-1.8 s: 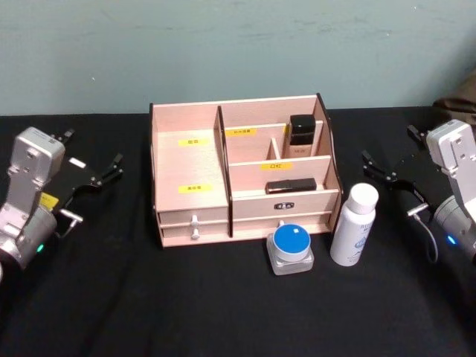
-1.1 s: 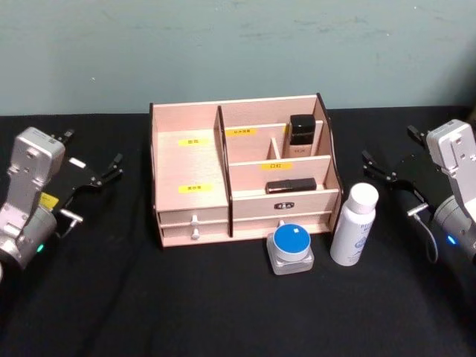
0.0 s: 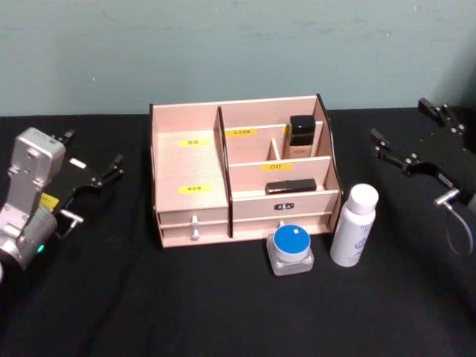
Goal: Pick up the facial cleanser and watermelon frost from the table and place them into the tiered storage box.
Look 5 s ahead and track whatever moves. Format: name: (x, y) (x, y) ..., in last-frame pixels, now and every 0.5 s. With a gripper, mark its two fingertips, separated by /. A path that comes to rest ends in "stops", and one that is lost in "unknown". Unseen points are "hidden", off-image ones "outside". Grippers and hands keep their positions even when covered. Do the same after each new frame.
white bottle: (354, 225) (354, 225) (354, 225) (354, 225) (354, 225) (354, 225) (354, 225) (354, 225) (354, 225) (356, 218) (352, 193)
robot's right gripper: (376, 134)/(422, 104) (372, 172)/(415, 136) (358, 223)/(395, 187) (352, 236)/(386, 203) (343, 233)/(377, 202) (334, 224)/(368, 194) (332, 224)/(366, 193) (336, 220)/(362, 196) (339, 217)/(359, 198) (342, 212)/(362, 194) (342, 185)/(363, 164)

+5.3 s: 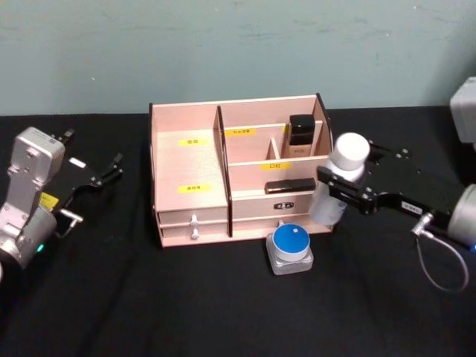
white bottle: (339, 178) (299, 149) (273, 127) (263, 117) (261, 116) (260, 122) (259, 129) (257, 136) (252, 139) (247, 138) (247, 138)
robot's right gripper: (323, 171)/(345, 148) (281, 141)/(303, 119) (257, 118)/(280, 98) (246, 107)/(268, 89) (245, 105)/(267, 87) (246, 115)/(268, 98) (243, 131)/(264, 114) (244, 134)/(265, 118) (242, 138)/(267, 117) (241, 137)/(275, 108) (265, 136)/(300, 101)

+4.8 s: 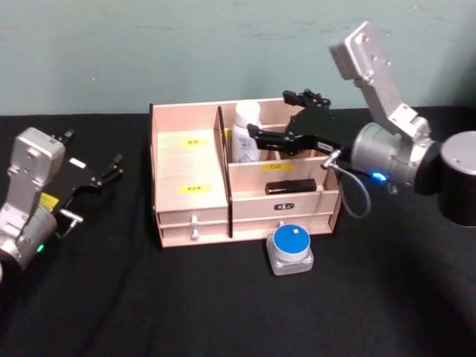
robot's right gripper: (253, 130)/(287, 97) (285, 169)/(322, 131) (305, 238)/(345, 201) (307, 282)/(347, 247) (296, 279)/(336, 246) (286, 269)/(327, 239) (279, 263)/(319, 234) (274, 256)/(314, 228) (272, 258)/(311, 231) (273, 257)/(309, 233) (277, 254)/(305, 235)

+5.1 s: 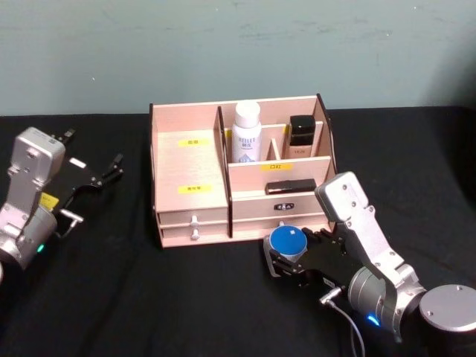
clear jar with blue lid: (286, 251) (285, 248) (258, 234) (219, 208) (198, 182) (200, 169) stops
robot's right gripper: (277, 254)/(305, 235) (276, 252)/(304, 232) (255, 241)/(283, 216) (207, 214)/(236, 187) (186, 188)/(215, 163) (190, 170)/(219, 149) (191, 167)/(219, 146) (188, 170)/(222, 144) (190, 163)/(230, 132) (246, 121)/(293, 89) (336, 104)/(388, 82)

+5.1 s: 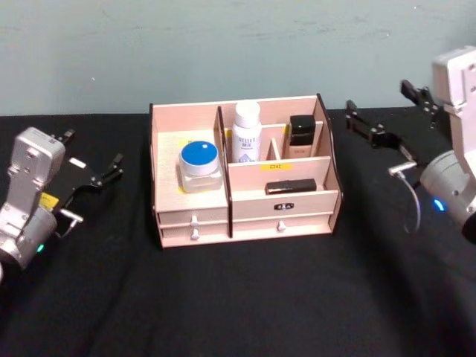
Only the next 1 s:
robot's right gripper: (352, 107)/(403, 87) (369, 142)/(418, 127) (369, 138)/(418, 122)

